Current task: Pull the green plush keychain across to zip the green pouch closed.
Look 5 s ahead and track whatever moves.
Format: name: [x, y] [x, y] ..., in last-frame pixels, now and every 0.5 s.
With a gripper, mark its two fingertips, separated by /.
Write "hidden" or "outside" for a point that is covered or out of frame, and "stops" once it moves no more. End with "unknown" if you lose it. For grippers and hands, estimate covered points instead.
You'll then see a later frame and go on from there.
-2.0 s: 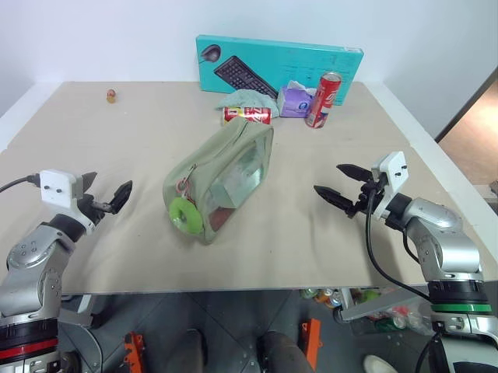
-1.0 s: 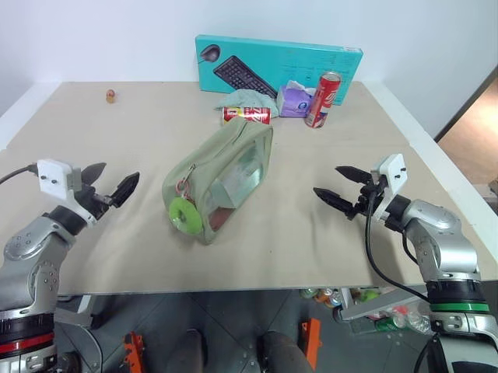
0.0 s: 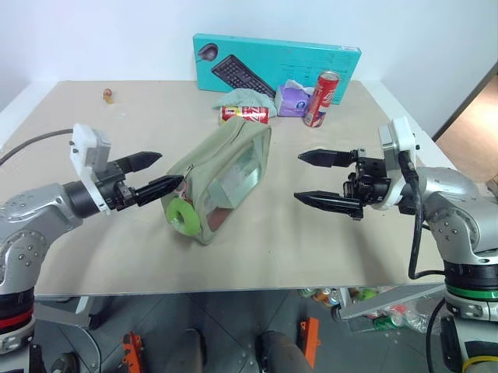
green zipper pouch: [218, 178] [228, 181] [242, 186] [251, 187] [260, 188] [261, 185] [254, 183] stops
green plush keychain: [183, 215] [182, 213] [184, 209] [185, 205] [188, 199] [188, 190] [182, 190] [182, 190] [180, 180] stops
left gripper: [163, 155]/[184, 177] [178, 159]/[191, 171] [195, 158]/[201, 166] [206, 156]/[208, 162] [216, 153]/[216, 159] [216, 148]/[217, 155] [185, 119]/[194, 153] [177, 149]/[191, 184] [184, 150]/[198, 186] [145, 165]/[163, 188] [166, 169]/[184, 192]
right gripper: [297, 157]/[293, 194] [302, 157]/[296, 195] [307, 155]/[299, 192] [314, 155]/[303, 192] [320, 154]/[307, 190] [319, 153]/[307, 190] [315, 154]/[303, 190] [315, 155]/[303, 186] [313, 168]/[304, 176] stops

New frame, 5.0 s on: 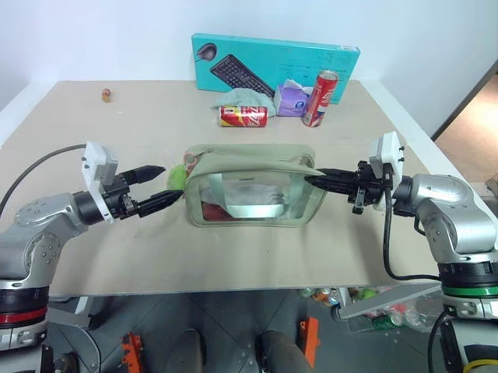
green zipper pouch: [254, 185] [254, 185] [256, 185] [257, 185] [257, 187] [257, 187] [257, 186] [258, 187] [259, 187] [261, 187] [265, 187]
green plush keychain: [177, 180] [181, 181] [202, 157] [223, 134] [239, 151] [230, 149] [227, 147] [227, 148] [226, 148] [229, 147] [238, 139]
left gripper: [166, 169]/[184, 192] [175, 174]/[189, 194] [196, 153]/[205, 166] [218, 133]/[220, 138] [234, 159]/[237, 167] [198, 159]/[204, 183] [197, 166]/[209, 186] [202, 170]/[206, 175] [203, 170]/[207, 175] [206, 170]/[210, 174] [209, 168]/[214, 173]
right gripper: [313, 170]/[304, 179] [314, 171]/[305, 180] [315, 172]/[307, 180] [317, 173]/[308, 181] [317, 174]/[308, 183] [317, 174]/[308, 182] [316, 171]/[307, 179] [313, 158]/[303, 176] [287, 102]/[274, 147] [241, 130]/[235, 158] [234, 135]/[230, 147]

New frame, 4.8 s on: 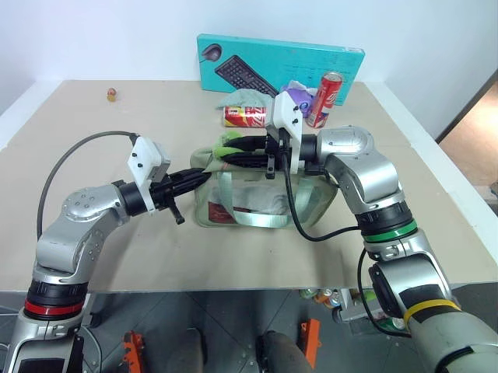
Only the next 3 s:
green zipper pouch: [262, 187] [269, 186] [275, 183] stops
green plush keychain: [229, 147] [252, 126] [281, 118] [308, 146] [334, 174] [348, 194] [351, 188]
left gripper: [207, 169]/[212, 174] [212, 167]/[217, 171] [218, 162]/[222, 166] [217, 161]/[222, 165] [216, 160]/[221, 164] [216, 160]/[221, 164] [212, 166]/[223, 176]
right gripper: [223, 145]/[220, 158] [250, 122]/[245, 132] [282, 113]/[275, 122] [308, 139]/[302, 147] [335, 165]/[330, 172] [349, 183]/[344, 189] [360, 181]/[346, 189]

